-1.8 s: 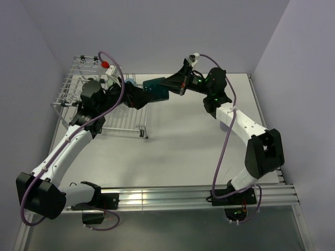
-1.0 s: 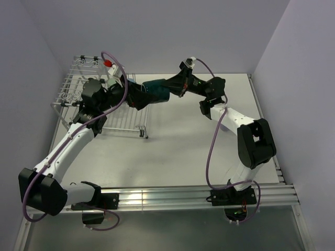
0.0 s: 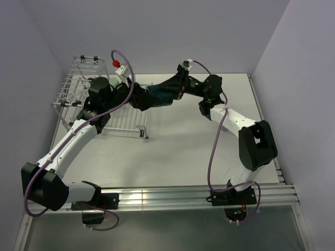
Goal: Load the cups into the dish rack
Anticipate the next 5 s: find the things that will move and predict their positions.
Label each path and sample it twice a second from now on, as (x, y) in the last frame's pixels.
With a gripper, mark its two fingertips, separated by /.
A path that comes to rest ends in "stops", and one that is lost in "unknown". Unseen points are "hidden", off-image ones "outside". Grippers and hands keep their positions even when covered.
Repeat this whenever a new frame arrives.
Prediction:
dark green mug: (160, 96) (150, 91) (140, 88) (131, 92) (130, 100) (131, 101) stops
robot's left gripper: (149, 92)/(159, 98) (142, 91)/(153, 94) (126, 82)/(141, 80) (120, 94)/(137, 91) (121, 98)/(137, 96) (123, 100)/(140, 98) stops
robot's right gripper: (158, 86)/(157, 90) (169, 85)/(169, 88) (183, 87)/(186, 91) (197, 89)/(201, 92) (198, 91)/(203, 94) (199, 92)/(204, 95) (199, 92)/(204, 95) stops

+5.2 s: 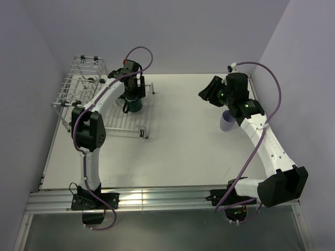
lavender cup: (228, 121) (228, 121) (228, 121) (228, 121) (228, 121) (228, 121) (228, 121) (221, 119) (185, 96) (169, 88) (164, 89)
robot's left gripper: (124, 98)/(141, 97) (123, 96)/(140, 95) (120, 90)/(138, 88) (119, 84)/(139, 82) (123, 89)/(143, 87) (125, 90)/(144, 88) (126, 91)/(145, 89) (129, 95)/(147, 93) (143, 95)/(152, 93) (154, 91)/(158, 93) (160, 91)/(163, 94)
robot's right gripper: (200, 94)/(206, 97) (200, 94)/(207, 97) (206, 97)/(213, 100) (218, 106)/(224, 110) (222, 113)/(228, 116) (223, 113)/(227, 116) (222, 115)/(225, 117) (217, 115)/(217, 115) (183, 90)/(183, 90) (172, 83)/(172, 83) (167, 84)/(167, 84)

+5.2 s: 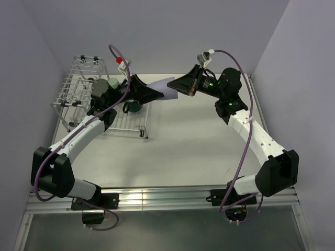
lavender cup: (162, 89) (155, 90) (136, 87) (121, 103) (116, 106) (116, 110) (116, 112) stops
robot's left gripper: (162, 92)/(163, 94) (157, 94)/(161, 95) (127, 92)/(141, 90) (111, 108)/(126, 107) (107, 110)/(122, 109) (108, 114)/(122, 114) (108, 116)/(122, 116) (105, 117)/(123, 117) (105, 116)/(123, 116) (106, 97)/(126, 95) (114, 90)/(134, 89)
robot's right gripper: (167, 84)/(167, 84) (169, 86)/(170, 87) (189, 87)/(193, 89) (193, 91)/(197, 93) (193, 93)/(197, 94) (193, 93)/(196, 95) (191, 94)/(195, 96) (190, 95)/(194, 96) (190, 95)/(194, 97) (191, 96)/(194, 98) (200, 95)/(209, 97)

